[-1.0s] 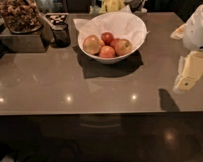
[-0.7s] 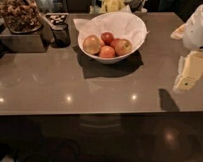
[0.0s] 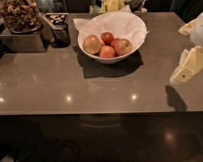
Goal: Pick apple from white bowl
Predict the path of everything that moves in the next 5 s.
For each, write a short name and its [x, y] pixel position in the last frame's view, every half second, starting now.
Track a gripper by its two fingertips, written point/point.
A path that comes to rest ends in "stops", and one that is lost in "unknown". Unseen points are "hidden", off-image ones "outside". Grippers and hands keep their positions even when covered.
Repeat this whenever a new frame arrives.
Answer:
robot gripper with cream fingers: [173, 82]/[180, 31] [154, 56]/[172, 17] [148, 44]/[164, 18] [143, 41]/[155, 22] [133, 43]/[146, 22] [125, 44]/[137, 22] [122, 43]/[131, 23] [120, 45]/[128, 26] [116, 48]/[125, 32] [115, 51]/[124, 34] [116, 53]/[125, 36]

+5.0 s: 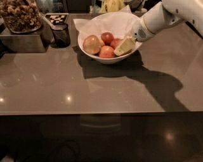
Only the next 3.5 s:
red-yellow apple: [123, 47] [124, 47] [124, 47] [124, 47] [124, 44] [124, 38] [130, 30] [135, 26]
robot gripper with cream fingers: [116, 53]/[125, 36] [116, 52]/[124, 38] [116, 52]/[124, 39] [116, 52]/[123, 40] [116, 49]/[123, 37] [117, 42]/[124, 30] [123, 34]/[130, 23] [129, 29]/[135, 18]

